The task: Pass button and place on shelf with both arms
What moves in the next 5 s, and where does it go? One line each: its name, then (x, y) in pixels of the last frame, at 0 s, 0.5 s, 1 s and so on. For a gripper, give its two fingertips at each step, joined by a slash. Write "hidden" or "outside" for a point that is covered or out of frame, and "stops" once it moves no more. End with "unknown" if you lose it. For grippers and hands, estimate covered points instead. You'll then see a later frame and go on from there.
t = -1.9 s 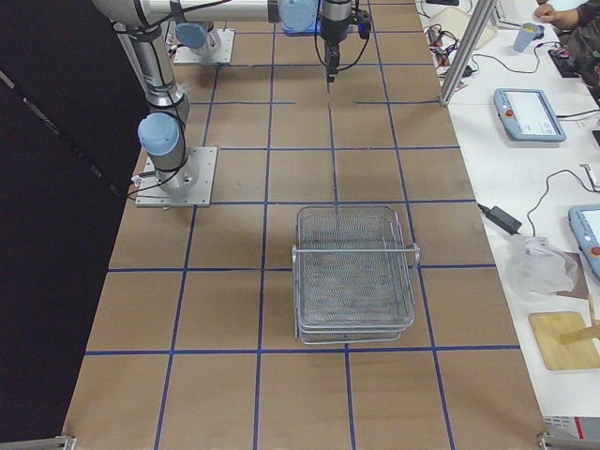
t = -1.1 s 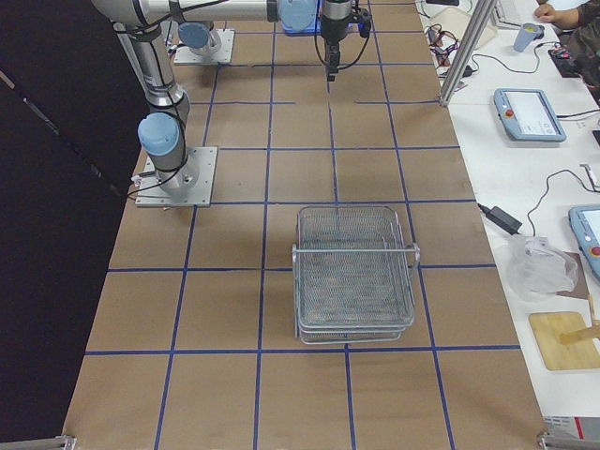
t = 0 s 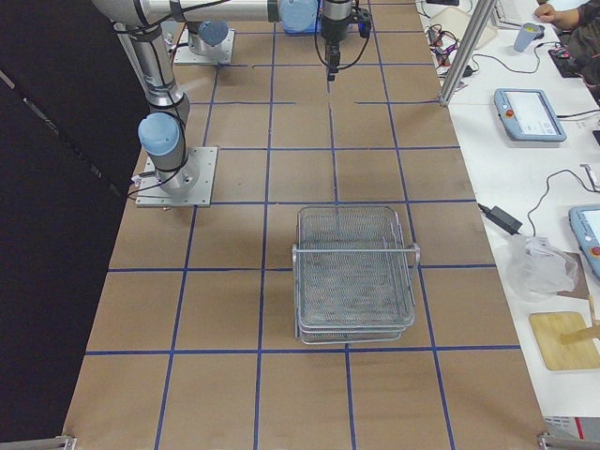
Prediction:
black robot gripper: (331, 81)/(331, 77) (331, 81)/(331, 77) (331, 81)/(331, 77) (329, 82)/(329, 79) (329, 82)/(329, 79) (333, 76)/(334, 72) (337, 69)/(340, 65) (333, 52)/(339, 50) (328, 35)/(338, 34) (323, 20)/(336, 20) (323, 17)/(335, 17)

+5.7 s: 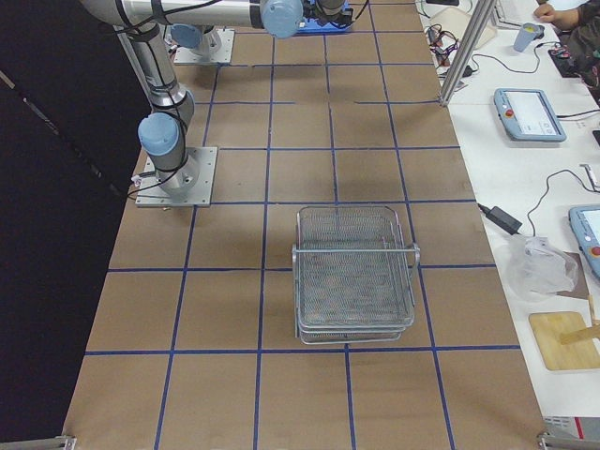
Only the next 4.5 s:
red and blue push button: hidden hidden hidden hidden (349, 107) (349, 155) (349, 204) (349, 220) stops
black robot gripper: (323, 13)/(334, 13) (324, 13)/(333, 13) (325, 16)/(334, 16) (335, 64)/(347, 65) (341, 113)/(355, 115) (341, 161)/(356, 164) (341, 208)/(357, 213) (336, 190)/(352, 198) (329, 136)/(345, 149) (321, 82)/(337, 100)

